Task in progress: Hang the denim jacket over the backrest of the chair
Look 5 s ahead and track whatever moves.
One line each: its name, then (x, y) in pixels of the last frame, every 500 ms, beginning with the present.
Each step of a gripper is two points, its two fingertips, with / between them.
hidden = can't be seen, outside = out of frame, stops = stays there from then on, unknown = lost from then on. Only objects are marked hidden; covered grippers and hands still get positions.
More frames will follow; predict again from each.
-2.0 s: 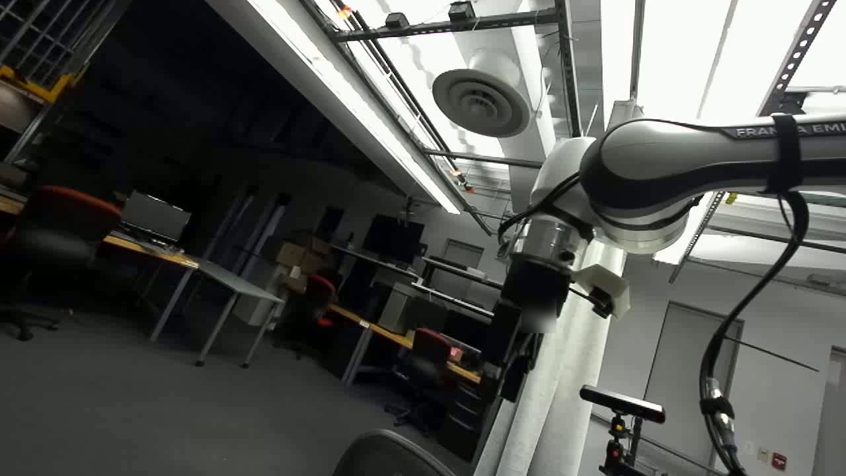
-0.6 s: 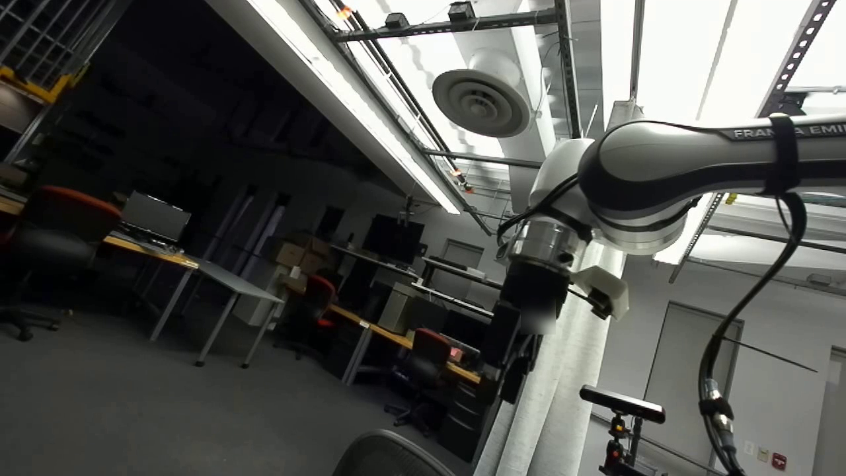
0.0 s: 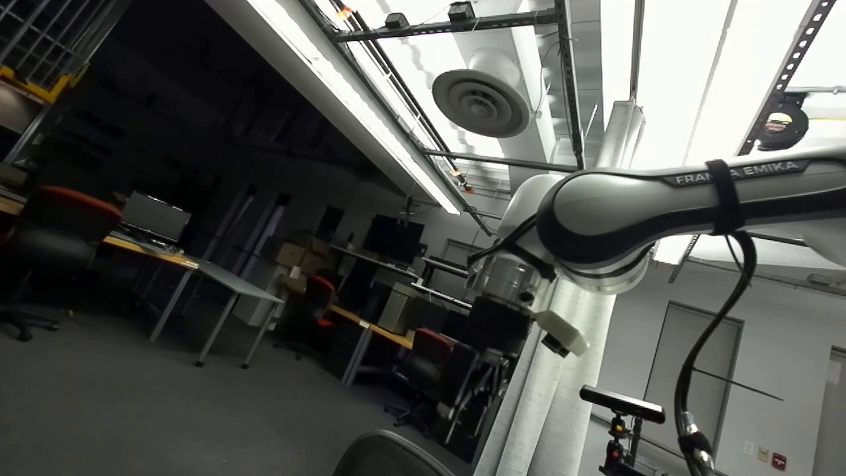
gripper: (468, 430)/(440, 437) (405, 462)/outside (383, 468)/outside outside outside outside outside outside outside outside outside

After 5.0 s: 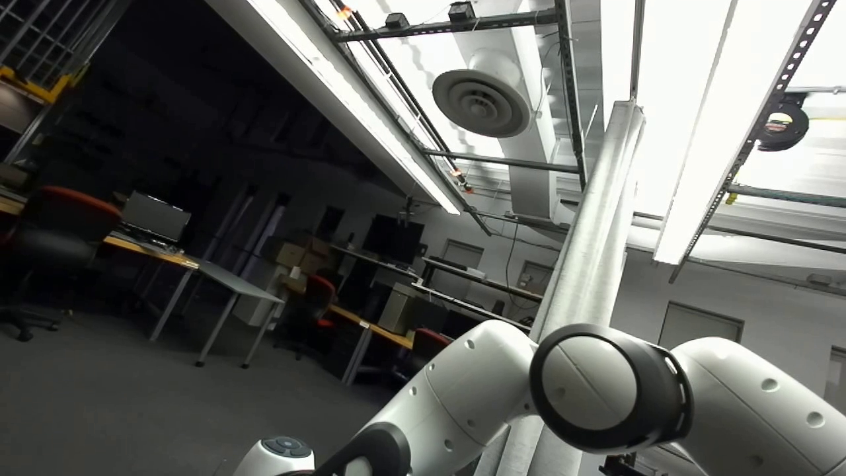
blue denim jacket: hidden hidden hidden (251, 423) (279, 401) (323, 376) (370, 353) (417, 362) (425, 390) (436, 408) (457, 403)
gripper: outside outside outside (280, 371)/(277, 371) (351, 291)/(349, 290) (405, 231)/(403, 230) (457, 202)/(456, 201) (497, 222)/(495, 221) (488, 307)/(486, 306) (513, 304)/(512, 303) (535, 299)/(533, 298)

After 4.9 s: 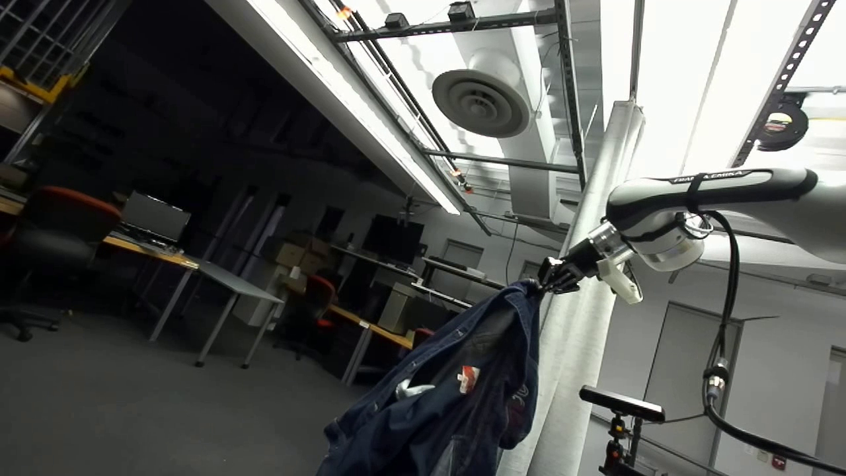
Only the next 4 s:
blue denim jacket: (456, 401) (460, 420) (463, 443) (391, 457) stops
gripper: (533, 296)/(531, 295) (542, 336)/(540, 335) (556, 399)/(554, 398) (566, 423)/(548, 412) (540, 390)/(514, 380) (504, 369)/(481, 364) (483, 383)/(461, 380) stops

